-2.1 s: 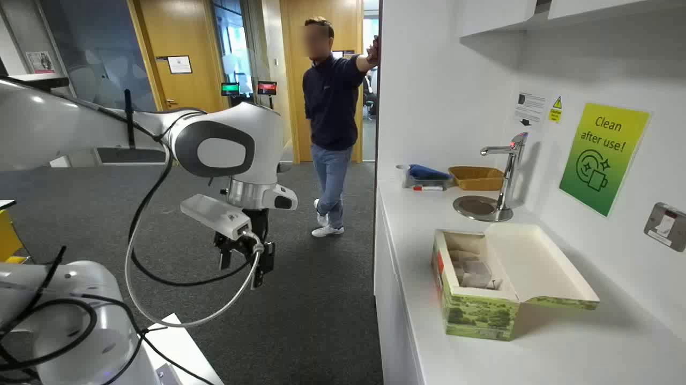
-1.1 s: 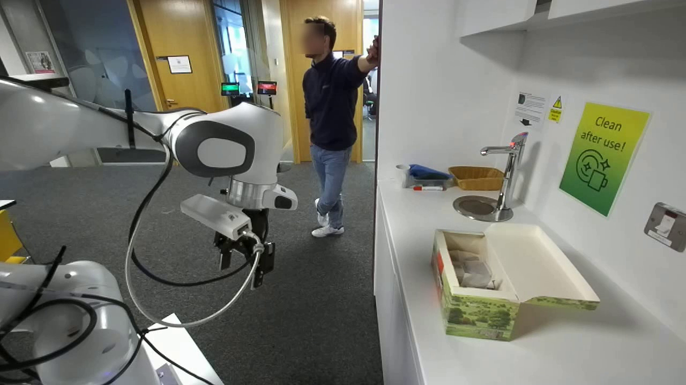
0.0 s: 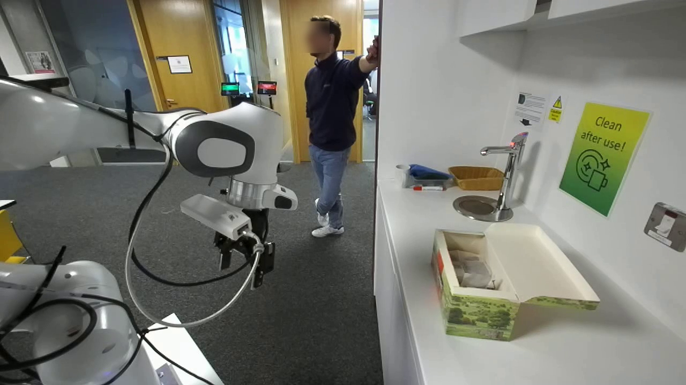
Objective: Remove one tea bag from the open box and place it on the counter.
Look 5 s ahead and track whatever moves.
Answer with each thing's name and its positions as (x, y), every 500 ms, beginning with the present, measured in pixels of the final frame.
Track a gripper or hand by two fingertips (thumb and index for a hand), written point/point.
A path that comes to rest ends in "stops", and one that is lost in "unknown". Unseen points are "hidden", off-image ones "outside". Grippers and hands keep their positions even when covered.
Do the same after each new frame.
gripper: (256, 288)/(227, 270) (256, 287)/(228, 269) (278, 260)/(258, 239) (322, 247)/(310, 222) (326, 247)/(315, 221) (331, 247)/(321, 220) (368, 241)/(359, 213) (406, 229)/(398, 200) (444, 251)/(435, 220) (467, 266)/(457, 235) (465, 262)/(454, 232)

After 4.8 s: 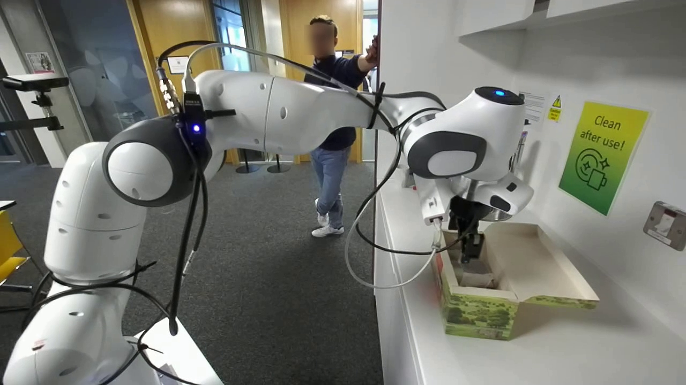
tea bag: (477, 279) (477, 279) (477, 279) (477, 279) (477, 279) (477, 280) (477, 281) (475, 278) (468, 260) (457, 234) (447, 207)
human hand on the right: (368, 48)/(375, 36) (368, 48)/(375, 36) (368, 48)/(375, 36) (368, 48)/(375, 36) (368, 48)/(375, 36) (368, 48)/(375, 36) (368, 48)/(375, 36) (367, 51)/(375, 39) (362, 74)/(369, 66) (356, 106)/(360, 104) (349, 138)/(352, 142)
gripper: (465, 262)/(454, 232) (466, 262)/(455, 232) (463, 262)/(454, 233) (470, 275)/(462, 246) (482, 284)/(474, 254) (485, 285)/(476, 257) (481, 279)/(477, 267) (481, 272)/(481, 272) (483, 251)/(482, 251) (467, 210)/(467, 210) (455, 201)/(455, 201)

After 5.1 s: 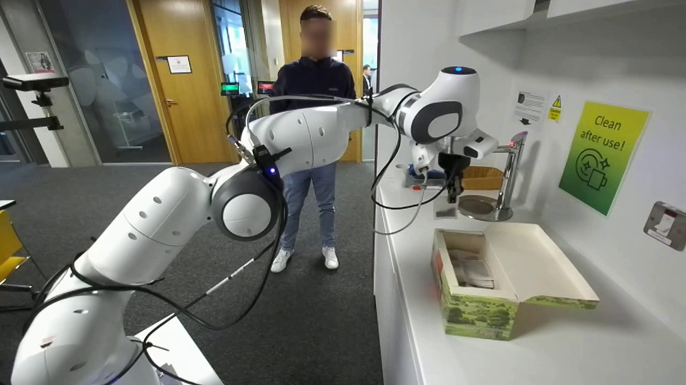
tea bag: (445, 209) (435, 214) (430, 222) (427, 231) (426, 236) (425, 240) stops
human hand on the right: (347, 138)/(349, 142) outside outside outside (312, 139)/(315, 145) (315, 139)/(318, 146) (316, 140)/(318, 147) (316, 140)/(318, 147) outside outside outside
gripper: (453, 202)/(453, 202) (442, 209)/(442, 209) (437, 218)/(437, 217) (433, 227)/(433, 227) (433, 231)/(433, 231) (430, 234)/(430, 233) (431, 236)/(429, 233) (440, 240)/(433, 228) (449, 215)/(439, 200) (446, 198)/(433, 183) (445, 210)/(428, 194)

